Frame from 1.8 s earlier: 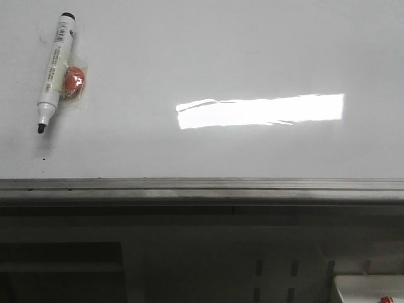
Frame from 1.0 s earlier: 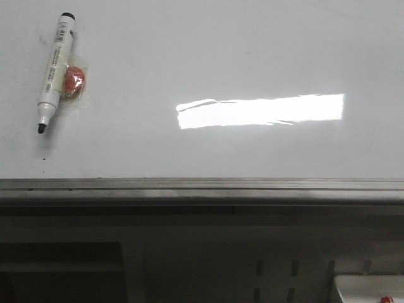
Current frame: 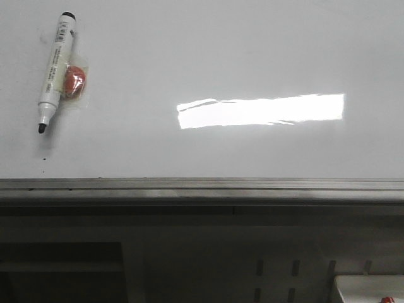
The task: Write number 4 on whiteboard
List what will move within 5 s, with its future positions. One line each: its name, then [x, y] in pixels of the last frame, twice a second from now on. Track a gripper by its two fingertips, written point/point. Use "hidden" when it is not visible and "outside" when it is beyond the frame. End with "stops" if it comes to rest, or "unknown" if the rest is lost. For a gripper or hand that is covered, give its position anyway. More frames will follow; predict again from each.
white marker with taped red magnet: [56, 72] [56, 72] [56, 72] [56, 72] [74, 63] [93, 52] [117, 72] [117, 82] [137, 36] [154, 26] [196, 52]
robot's left gripper: outside outside outside outside/[20, 49] [62, 93]/[85, 90] [89, 75]/[95, 80] [114, 93]/[117, 106] [115, 95]/[118, 108] [50, 31]/[81, 69] outside/[28, 18] outside/[28, 21]
robot's right gripper: outside outside outside outside outside outside [236, 37]/[273, 41] [146, 41]/[178, 42] [165, 14]/[179, 15] outside [180, 42]/[190, 41]

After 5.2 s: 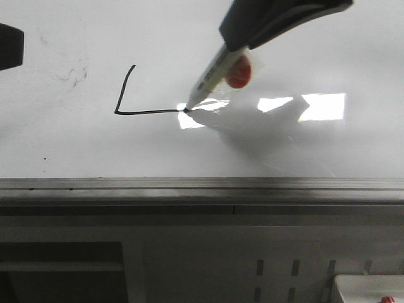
white marker with taped red magnet: [223, 62] [194, 19] [184, 70] [132, 68] [99, 61] [58, 48] [47, 76] [44, 93] stops
robot's left gripper: outside/[28, 21] outside/[28, 21] outside/[28, 21] [76, 32]/[105, 73] [116, 83]/[122, 93] [83, 81]/[91, 82] [69, 102]/[78, 98] [58, 119]/[83, 106] [20, 32]/[34, 22] outside outside
robot's right gripper: [244, 36]/[253, 36] outside [215, 72]/[224, 69] [139, 23]/[152, 21] [117, 15]/[131, 14] outside outside outside outside outside outside

